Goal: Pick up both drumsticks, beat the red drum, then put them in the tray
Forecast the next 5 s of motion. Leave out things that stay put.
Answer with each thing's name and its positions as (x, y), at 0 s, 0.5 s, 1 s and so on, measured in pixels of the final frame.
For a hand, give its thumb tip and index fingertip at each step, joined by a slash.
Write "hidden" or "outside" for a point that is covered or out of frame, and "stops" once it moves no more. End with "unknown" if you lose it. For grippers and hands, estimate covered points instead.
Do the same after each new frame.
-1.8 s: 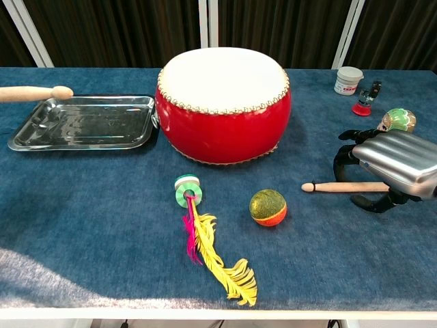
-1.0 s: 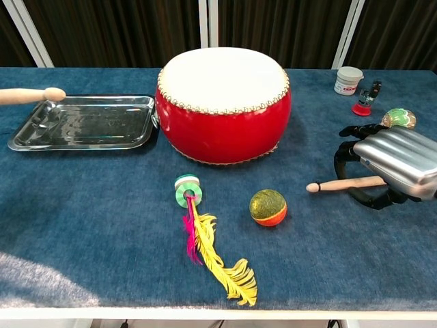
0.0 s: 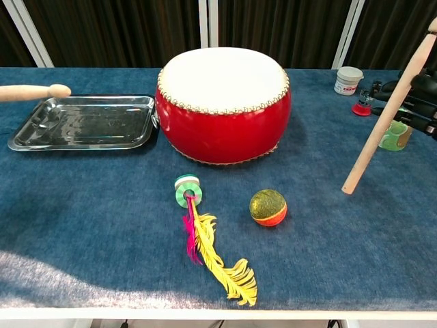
plain wooden drumstick: (27, 92) (24, 99) (22, 103) (21, 103) (31, 108) (90, 56) (134, 37) (151, 57) (145, 28) (148, 33) (159, 44)
wooden drumstick with black band: (393, 105) (400, 132) (392, 130) (341, 138) (329, 136) (349, 40) (333, 34) (306, 9) (301, 41) (288, 14) (247, 2)
left robot hand: outside outside outside outside (3, 122)/(0, 109) (77, 74)/(66, 60) (119, 54)/(109, 40) (131, 68)/(122, 56) (124, 43)/(115, 30) (128, 46)/(119, 33) (138, 57)/(130, 44)
right robot hand: (412, 81)/(374, 94) (399, 90)/(377, 84) (353, 136)/(343, 128) (308, 177)/(338, 177) (332, 179)/(322, 163) (377, 69)/(361, 61) (369, 43)/(354, 37) (353, 17)/(338, 10) (342, 52)/(331, 41) (336, 24)/(322, 12) outside

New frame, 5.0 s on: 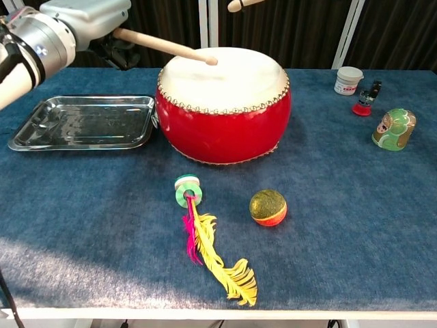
plain wooden drumstick: (159, 44) (121, 38) (86, 41) (71, 77) (61, 100) (70, 111) (70, 111) (70, 111) stops
wooden drumstick with black band: (247, 2) hidden hidden (330, 5) (322, 19) (229, 1) hidden hidden hidden (236, 7) (227, 10)
left robot hand: (138, 57)/(130, 44) (100, 57)/(92, 43) (67, 63)/(58, 49) (54, 92)/(45, 80) (53, 114)/(61, 74) (83, 62)/(89, 29) (126, 37)/(107, 18) (163, 14)/(125, 9) (175, 6)/(136, 7) (173, 1)/(134, 3) (179, 2)/(136, 4)
right robot hand: outside outside outside (410, 10)/(395, 2) (367, 32)/(352, 23) (311, 12)/(297, 5) (284, 10)/(273, 3) (260, 12)/(251, 4) (247, 26)/(237, 15) (232, 39)/(223, 25) (224, 43)/(214, 28)

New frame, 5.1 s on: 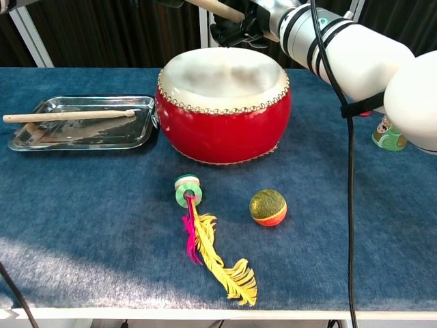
wooden drumstick with black band: (224, 10) (220, 11) (219, 12) (221, 10) (225, 5) (238, 1) (190, 1) (90, 32) (64, 77) (61, 98) (52, 108)
left robot hand: (182, 3)/(138, 5) (185, 3)/(140, 9) (190, 5)/(143, 14) (189, 6)/(145, 20) (174, 4)/(145, 21) (141, 1)/(130, 15) (104, 1)/(92, 19) (50, 28)/(35, 27) (38, 71)/(25, 59) (36, 93)/(25, 80) (18, 104)/(2, 89)
right robot hand: (223, 43)/(212, 28) (222, 44)/(211, 30) (224, 46)/(213, 31) (219, 46)/(221, 27) (216, 46)/(226, 22) (231, 29)/(239, 10) outside outside outside outside outside

